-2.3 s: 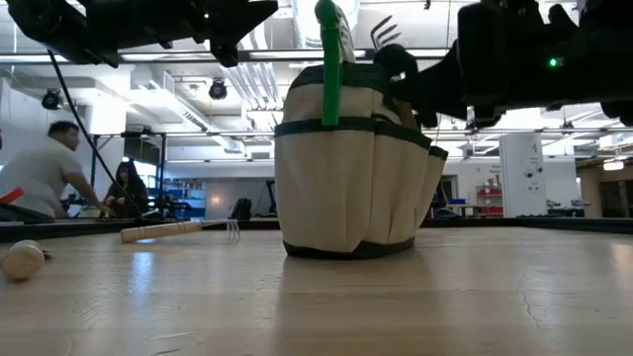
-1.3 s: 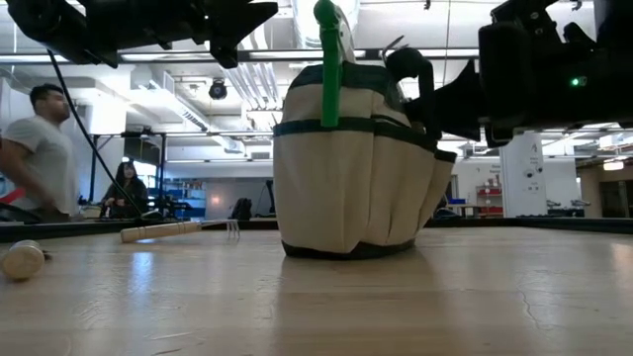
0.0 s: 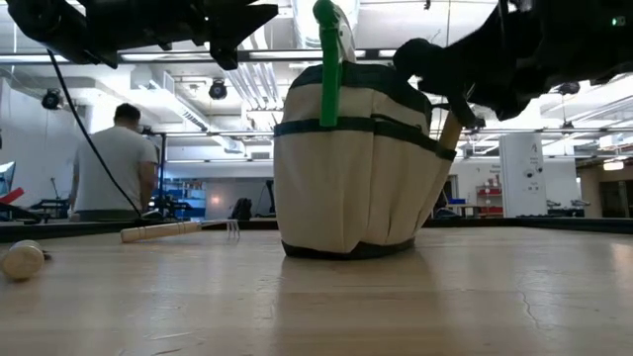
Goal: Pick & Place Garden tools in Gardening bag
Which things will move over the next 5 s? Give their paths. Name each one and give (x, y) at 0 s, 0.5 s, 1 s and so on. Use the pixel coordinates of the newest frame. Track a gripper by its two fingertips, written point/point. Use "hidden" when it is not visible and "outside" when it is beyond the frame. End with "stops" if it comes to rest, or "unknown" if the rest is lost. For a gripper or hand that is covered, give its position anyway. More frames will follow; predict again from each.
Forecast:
robot's left gripper: (277, 7)/outside (277, 8)/outside (277, 9)/outside (277, 7)/outside (277, 9)/outside (275, 20)/(269, 1) (244, 84)/(239, 70) (214, 153)/(217, 148) (196, 180)/(201, 179) (188, 214)/(191, 217) (193, 219)/(197, 220)
robot's right gripper: (414, 73)/(417, 86) (412, 83)/(416, 98) (441, 82)/(438, 102) (452, 63)/(445, 88) (448, 32)/(439, 64) outside/(423, 12) outside outside outside stops

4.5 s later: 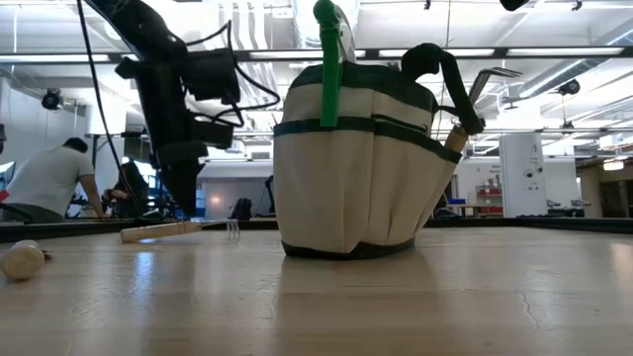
wooden-handled hand rake: (180, 230) (180, 230) (180, 230) (180, 230) (180, 230) (183, 230) (208, 197) (235, 122) (230, 77) (227, 58) (255, 50)
robot's left gripper: (188, 214)/(191, 217) (193, 219)/(197, 220) (185, 238)/(188, 241) (190, 235)/(193, 238) (191, 235)/(193, 237) (194, 235)/(195, 236) (214, 209)/(215, 209) (250, 130)/(251, 127) (237, 75)/(235, 70) (235, 47)/(231, 41) (265, 37)/(260, 32)
robot's right gripper: outside outside outside (515, 20)/(511, 25) (552, 23)/(552, 23) stops

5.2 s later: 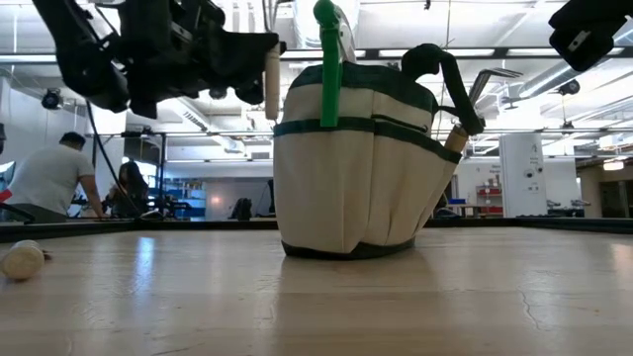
wooden-handled hand rake: (272, 49) (298, 62) (303, 67) (308, 79) (312, 92) (315, 104) (318, 117) hidden hidden hidden hidden
robot's left gripper: (283, 43)/(277, 37) (305, 52)/(301, 47) (312, 55)/(307, 50) (316, 69)/(311, 64) (323, 88)/(319, 82) (325, 106)/(320, 100) (325, 110)/(320, 104) (327, 113)/(322, 107) (330, 119)/(322, 105) (329, 134)/(318, 115) (314, 142)/(306, 126)

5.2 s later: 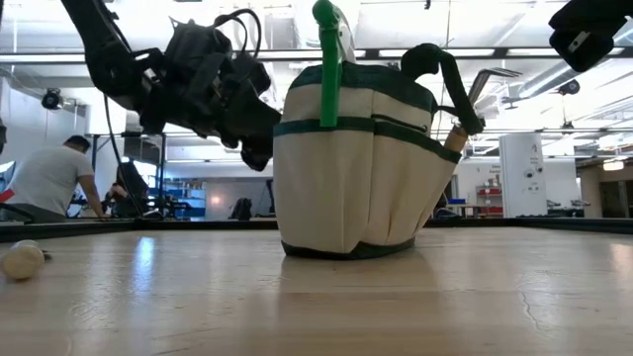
robot's left gripper: (308, 144)/(300, 128) (256, 168)/(250, 150) (168, 203)/(163, 183) (90, 216)/(49, 210) (97, 163)/(45, 154) (89, 165)/(27, 156) (63, 219)/outside (49, 230)/outside (64, 233)/outside (62, 268)/outside (56, 277)/(3, 285)

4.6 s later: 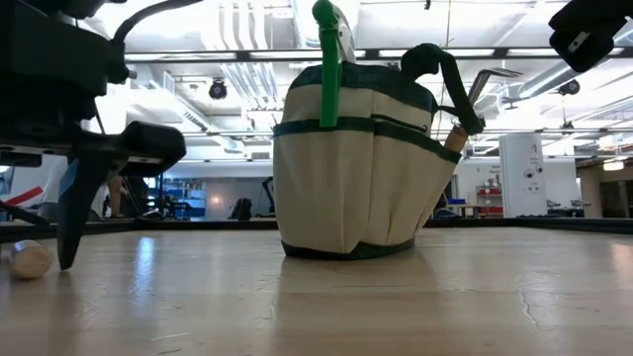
wooden-handled trowel: (30, 259) (31, 259) (33, 260) (47, 238) (109, 127) (167, 32) (207, 11) (240, 13) (276, 43) (295, 77) (302, 101)
green-handled tool in plastic wrap: (332, 61) (332, 61) (332, 61) (332, 61) (332, 61) (332, 61) (332, 61) (332, 61) (332, 61) (338, 67) (330, 81)
robot's left gripper: (59, 274)/outside (43, 279)/(5, 284) (49, 277)/(17, 281) (47, 276)/(14, 279) (177, 127)/(155, 122) outside outside outside outside (302, 4)/outside (321, 37)/(325, 29)

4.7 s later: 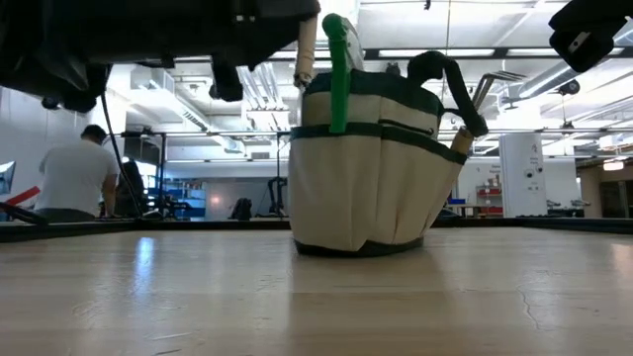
wooden-handled hand rake: (467, 135) (460, 136) (453, 137) (454, 137) (448, 136) stops
wooden-handled trowel: (303, 91) (302, 107) (301, 123) (301, 121) (296, 129) (289, 138) (289, 148) stops
beige and green gardening bag: (376, 160) (373, 164) (370, 167) stops
green-handled tool in plastic wrap: (341, 71) (322, 87) (303, 103) (305, 100) (295, 104) (290, 108) (300, 105) (306, 104) stops
robot's left gripper: (313, 18)/(317, 7) (317, 46)/(323, 40) (311, 68)/(317, 64) (308, 65)/(311, 60) (305, 83)/(307, 79) (311, 98)/(312, 95) (311, 114)/(312, 109) (311, 117)/(312, 106) (305, 88)/(305, 74) (282, 57)/(278, 43) (232, 64)/(225, 50)

